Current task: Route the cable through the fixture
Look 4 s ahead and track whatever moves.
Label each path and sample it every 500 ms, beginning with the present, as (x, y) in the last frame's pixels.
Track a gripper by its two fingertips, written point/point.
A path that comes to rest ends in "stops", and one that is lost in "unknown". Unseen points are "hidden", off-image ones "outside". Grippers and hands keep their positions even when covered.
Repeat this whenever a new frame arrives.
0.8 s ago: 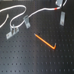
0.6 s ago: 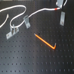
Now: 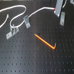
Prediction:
white cable with red tape: (24, 22) (25, 20) (26, 18) (28, 17) (28, 16) (28, 16) (28, 16) stops
robot gripper: (72, 4)/(73, 3) (70, 6)/(72, 5) (68, 6)/(69, 5) (65, 7)/(66, 6) (63, 8)/(64, 6) (61, 8)/(62, 7) (59, 11)/(60, 10) (58, 12)/(58, 11) (56, 13)/(57, 11)

